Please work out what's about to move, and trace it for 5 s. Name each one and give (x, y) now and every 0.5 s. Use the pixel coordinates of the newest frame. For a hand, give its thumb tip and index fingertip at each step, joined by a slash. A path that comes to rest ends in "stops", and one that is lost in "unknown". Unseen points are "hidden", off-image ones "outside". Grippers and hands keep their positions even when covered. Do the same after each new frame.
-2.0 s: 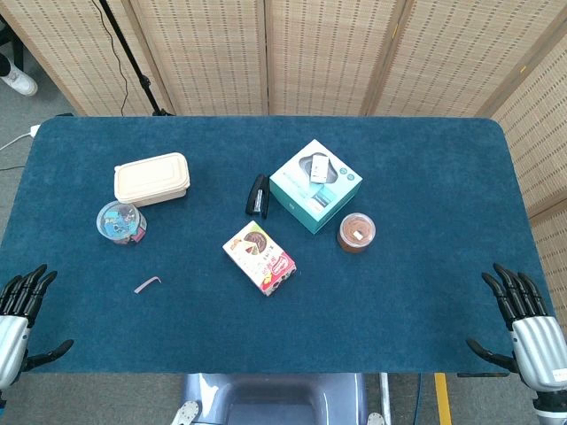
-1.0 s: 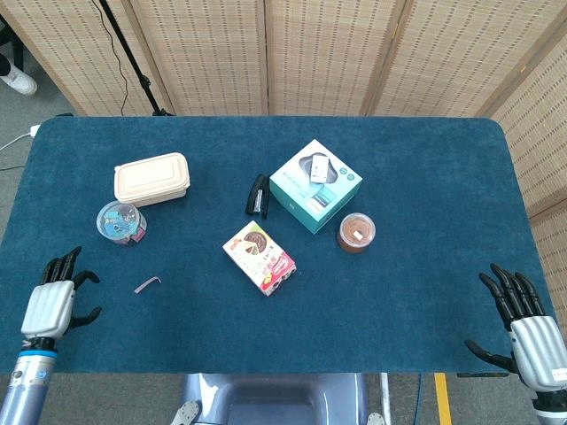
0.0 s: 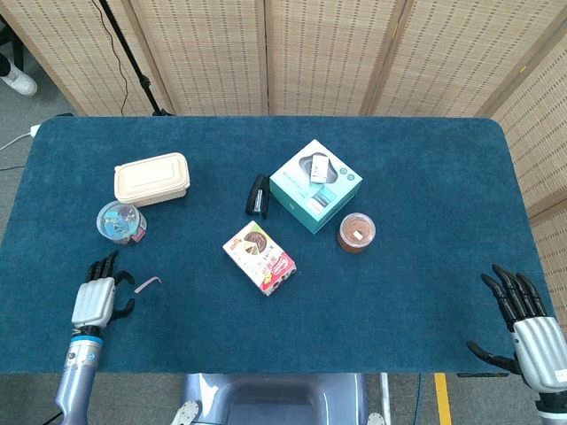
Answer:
pink sticky note strip: (147, 283) (147, 283) (147, 283) (147, 284) (148, 286) (149, 285) (184, 264) (230, 253) hidden hidden hidden
left robot hand: (133, 299)/(134, 282) (139, 293)/(141, 281) (142, 290)/(144, 281) (143, 289)/(144, 283) (143, 287)/(144, 283) (144, 284)/(145, 281) (178, 259)/(181, 255) (229, 246)/(237, 235) (252, 247)/(260, 237) (261, 245)/(270, 236) (261, 248)/(275, 231)
right robot hand: (467, 343)/(482, 275) (470, 342)/(485, 274) (470, 341)/(485, 274) (470, 341)/(485, 274) (470, 341)/(485, 274) (470, 342)/(485, 274) (469, 342)/(485, 274) (474, 337)/(493, 269) (477, 336)/(496, 267) stops

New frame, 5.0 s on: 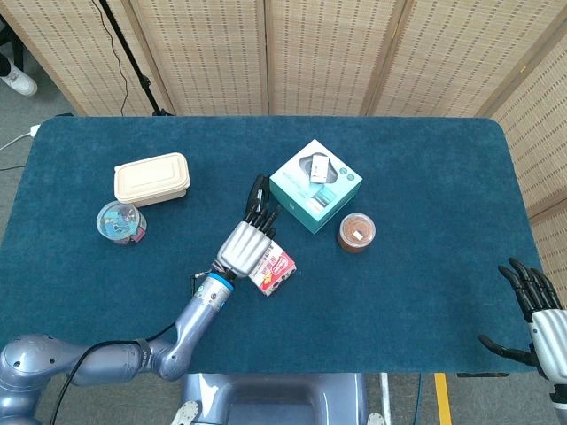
left robot hand: (261, 248)/(275, 231) (215, 243)/(232, 201) (156, 250)/(160, 190) (104, 274)/(91, 210) (97, 285)/(83, 219) (97, 289)/(85, 222) (98, 290)/(86, 225) (100, 291)/(89, 226) (102, 292)/(91, 227) stops
right robot hand: (478, 336)/(499, 267) (472, 332)/(489, 264) (449, 328)/(453, 261) (379, 317)/(361, 261) (298, 269)/(291, 238) (256, 244)/(252, 217) (252, 239)/(249, 217) (253, 244)/(250, 221) (256, 248)/(252, 225) (254, 253)/(251, 231) (256, 256)/(251, 234)

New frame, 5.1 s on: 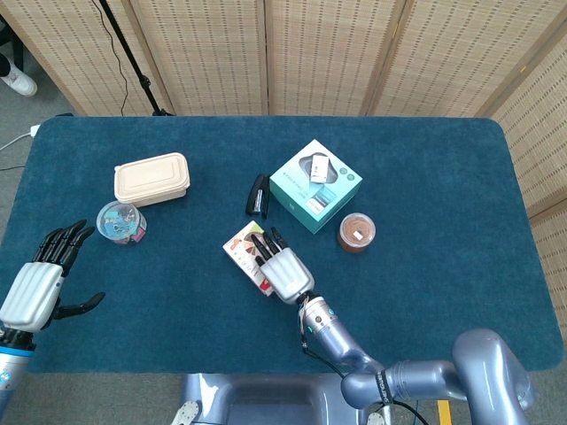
robot's right hand: (263, 255) (262, 258) (256, 260) (259, 258) (261, 257) (259, 257) (257, 256) (257, 257) (258, 261) (253, 262) (258, 258)

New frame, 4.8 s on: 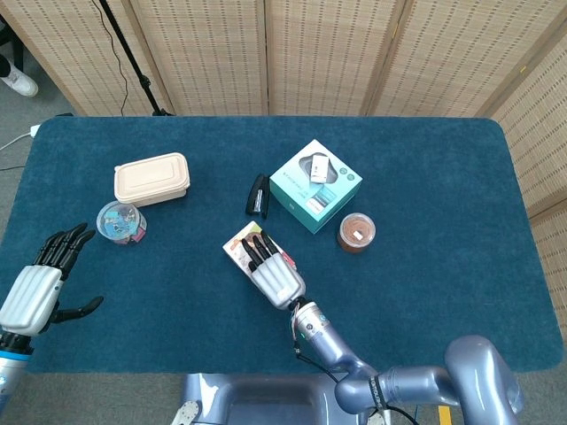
right robot hand: (249, 263)/(242, 239) (248, 263)/(241, 239) (245, 261)/(239, 237) (246, 264)/(239, 240) (250, 261)/(242, 237) (241, 252)/(238, 235) (242, 255)/(237, 236) (240, 261)/(236, 241) (250, 259)/(245, 239) (258, 262)/(252, 242) (255, 268)/(249, 247)

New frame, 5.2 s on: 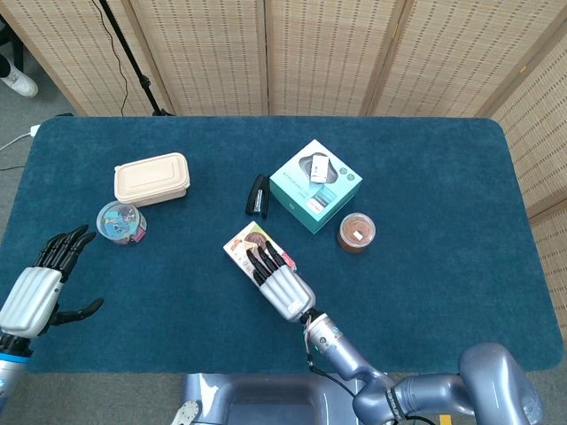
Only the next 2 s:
left robot hand: (103, 299)/(96, 233) (102, 298)/(94, 232) (100, 298)/(93, 232) (101, 302)/(93, 235) (89, 316)/(80, 249)
right robot hand: (254, 271)/(247, 250) (250, 267)/(244, 245) (254, 270)/(246, 247) (269, 257)/(267, 239) (342, 271)/(334, 233)

